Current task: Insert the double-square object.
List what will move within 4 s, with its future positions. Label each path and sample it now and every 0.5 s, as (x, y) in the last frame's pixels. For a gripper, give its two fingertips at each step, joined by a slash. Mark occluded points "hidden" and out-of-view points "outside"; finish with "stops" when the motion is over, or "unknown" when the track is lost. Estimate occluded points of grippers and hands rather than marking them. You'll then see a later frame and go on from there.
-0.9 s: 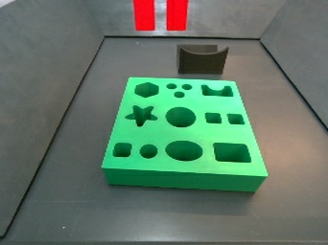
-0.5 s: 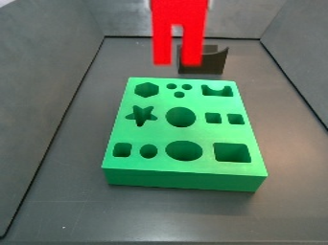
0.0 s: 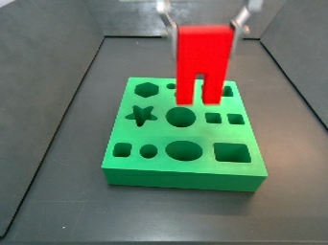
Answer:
red double-square peg: (202, 61) (219, 81) (228, 89) (236, 91) (240, 91) (239, 91) (233, 95) (228, 107) (225, 114)
gripper: (214, 53)/(186, 54) (231, 76)/(205, 77) (240, 85)/(215, 85) (247, 86)/(222, 85) (258, 87)/(232, 86) (249, 85)/(224, 84) (242, 91)/(219, 91) (235, 108)/(214, 109) (235, 110)/(214, 111)

